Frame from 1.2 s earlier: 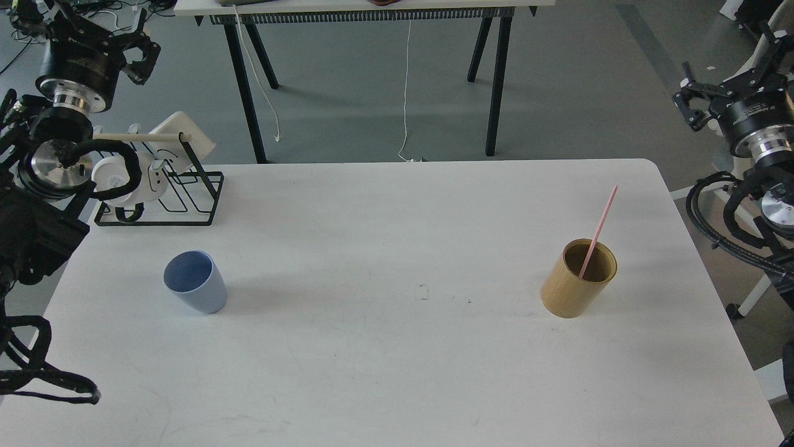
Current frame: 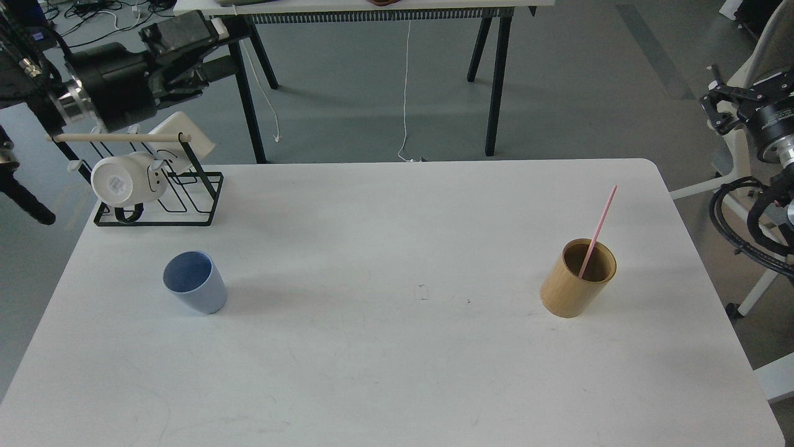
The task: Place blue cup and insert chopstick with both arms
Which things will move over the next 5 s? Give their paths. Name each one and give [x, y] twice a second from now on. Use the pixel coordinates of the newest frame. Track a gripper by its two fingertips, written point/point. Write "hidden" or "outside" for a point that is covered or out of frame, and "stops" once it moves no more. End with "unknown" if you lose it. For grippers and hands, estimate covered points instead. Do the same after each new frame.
blue cup: [195, 282] [195, 282] [195, 282] [203, 281] [219, 281] [366, 228] [471, 278] [452, 297] [442, 305] stops
robot's left gripper: [247, 46]/[228, 74] [210, 208]/[173, 184] [187, 249]/[162, 229] [194, 265]/[186, 259] [199, 258]/[199, 258] [349, 198]/[348, 196] [468, 260]/[467, 258] [434, 271]/[432, 268] [439, 280]/[426, 258] [447, 122]/[405, 103] outside
robot's right gripper: [793, 29]/[719, 65] [791, 47]/[718, 81] outside/[731, 83] outside/[735, 82] outside/[743, 79] outside/[774, 64] outside outside outside outside outside/[767, 49]

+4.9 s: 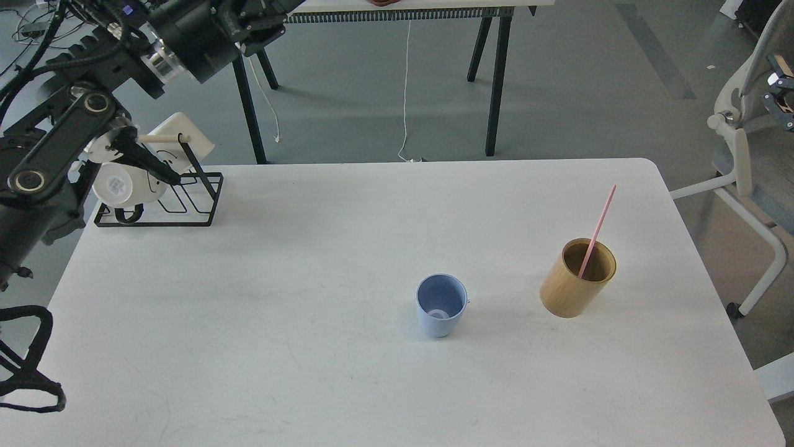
pink chopstick: [593, 246] [593, 246] [593, 246] [597, 239] [603, 230] [609, 221] [530, 145] [455, 197] [447, 237] [432, 273] [432, 273]
robot's left gripper: outside outside/[162, 11] [87, 19]/[155, 52] [96, 21]/[163, 53] [93, 20]/[160, 52] [91, 15]/[158, 48] [77, 11]/[147, 44] [73, 15]/[143, 48] [69, 17]/[139, 49] stops
robot's right gripper: outside/[778, 54] [696, 17]/[683, 72] [596, 152]/[629, 154] [585, 201]/[602, 202] [587, 212]/[587, 212] [611, 182]/[612, 182] [557, 68]/[557, 68] [447, 172]/[447, 172] [433, 201]/[435, 200] [421, 225]/[440, 218] [457, 67]/[491, 77]

